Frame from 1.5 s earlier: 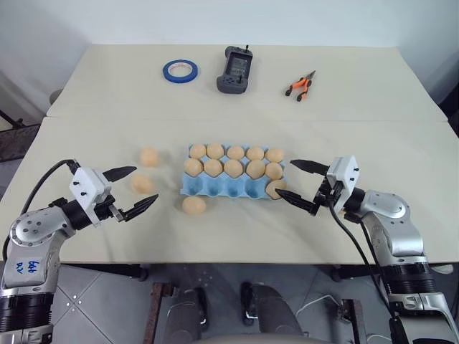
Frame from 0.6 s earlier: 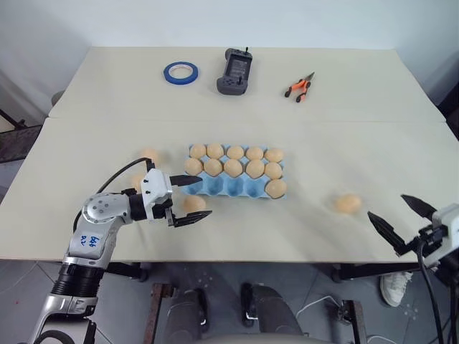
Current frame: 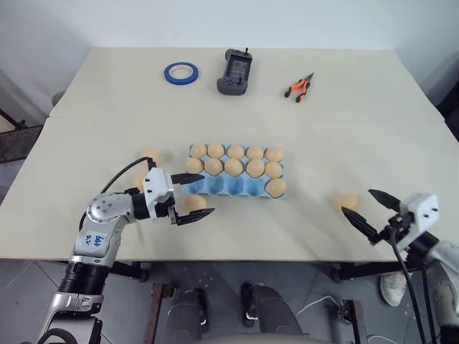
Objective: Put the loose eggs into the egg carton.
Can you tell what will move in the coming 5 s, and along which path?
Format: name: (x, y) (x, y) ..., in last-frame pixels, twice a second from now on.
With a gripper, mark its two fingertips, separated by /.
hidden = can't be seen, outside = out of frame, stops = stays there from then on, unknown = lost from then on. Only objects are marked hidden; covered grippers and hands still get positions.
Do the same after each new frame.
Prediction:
brown egg: (348, 204) (314, 197) (281, 191) (254, 186) (251, 187) (255, 187) (258, 187) (255, 186) (260, 187) (260, 187) (254, 186)
brown egg: (194, 205) (194, 205) (194, 205) (194, 205) (191, 205) (195, 205) (198, 204) (184, 210) (223, 187) (238, 186) (233, 186)
left gripper: (205, 176)/(215, 209) (191, 176)/(205, 206) (177, 176)/(195, 203) (164, 174)/(186, 200) (137, 192)/(160, 216) (159, 198)/(178, 224) (192, 193)/(216, 210) (181, 201)/(198, 210) (226, 177)/(236, 195) (242, 161)/(255, 191) (160, 171)/(181, 197)
right gripper: (369, 190)/(341, 207) (328, 179)/(305, 201) (287, 169)/(268, 194) (254, 163)/(240, 191) (298, 182)/(288, 215) (290, 193)/(284, 227) (284, 187)/(278, 222) (283, 186)/(276, 221) (284, 188)/(275, 222) (291, 187)/(279, 218) (288, 181)/(275, 214)

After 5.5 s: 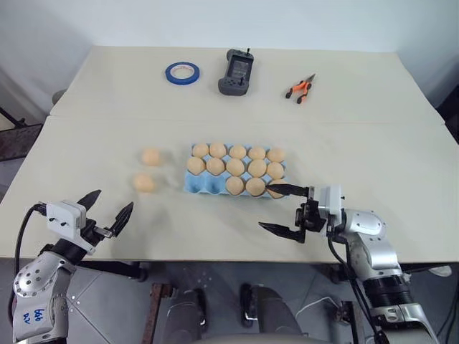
brown egg: (144, 183) (141, 183) (151, 171) (204, 173) (212, 185) stops
brown egg: (151, 157) (149, 157) (151, 157) (149, 157) (149, 157) (152, 156) (151, 156) (150, 156) (156, 162) (174, 171) (193, 181)
left gripper: (101, 190)/(133, 202) (129, 165)/(158, 177) (151, 156)/(170, 167) (213, 163)/(223, 178) (213, 157)/(229, 183) (119, 172)/(146, 192) (119, 169)/(147, 182) (137, 153)/(163, 161) (152, 149)/(177, 159) (172, 151)/(193, 169) (192, 153)/(209, 179)
right gripper: (265, 186)/(258, 223) (255, 181)/(250, 218) (256, 181)/(249, 216) (259, 180)/(250, 214) (263, 181)/(252, 215) (275, 183)/(264, 217) (277, 185)/(267, 218) (275, 183)/(264, 215) stops

